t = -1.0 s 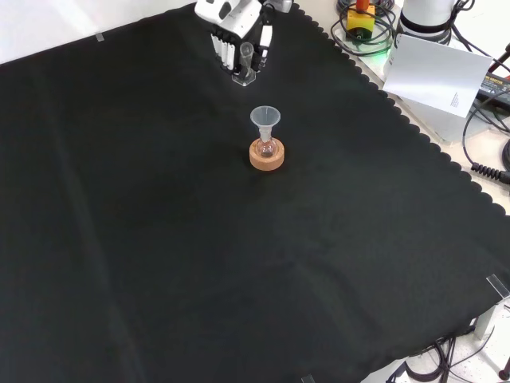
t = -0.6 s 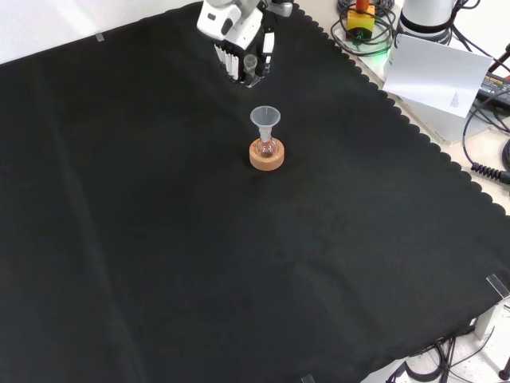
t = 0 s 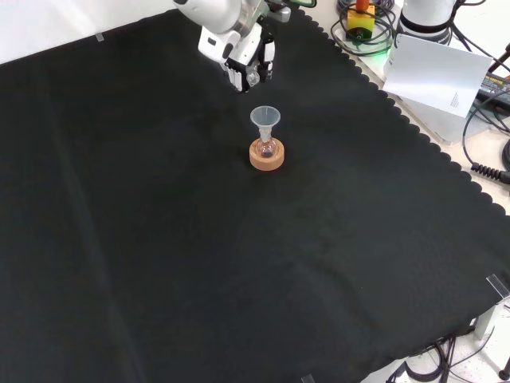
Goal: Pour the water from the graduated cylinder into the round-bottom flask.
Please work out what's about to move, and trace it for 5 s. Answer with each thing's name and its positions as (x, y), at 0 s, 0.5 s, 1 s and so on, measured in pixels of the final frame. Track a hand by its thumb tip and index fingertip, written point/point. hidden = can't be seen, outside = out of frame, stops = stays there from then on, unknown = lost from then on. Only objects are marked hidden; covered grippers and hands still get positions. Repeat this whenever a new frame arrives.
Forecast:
clear graduated cylinder: (252, 77) (255, 78) (259, 81) (260, 82) (263, 82) stops
white five-fingered robot hand: (264, 75)/(245, 88) (266, 76)/(249, 89) (269, 78)/(253, 93) (270, 78)/(254, 93) (272, 77)/(256, 93) (274, 77)/(258, 93) stops

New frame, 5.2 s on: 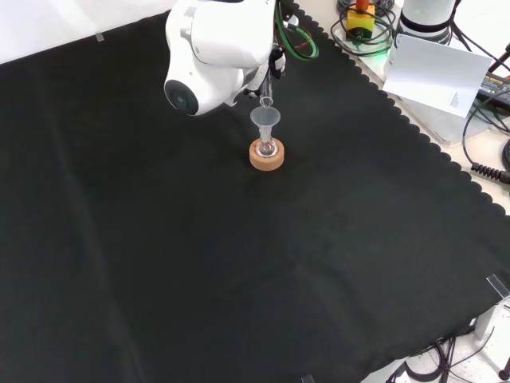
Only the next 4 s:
white five-fingered robot hand: (276, 73)/(260, 91) (277, 74)/(261, 91) (277, 73)/(261, 91) (277, 74)/(261, 91) (277, 74)/(261, 91) (277, 74)/(261, 91) (275, 75)/(260, 92) (272, 78)/(257, 95) (266, 81)/(250, 98)

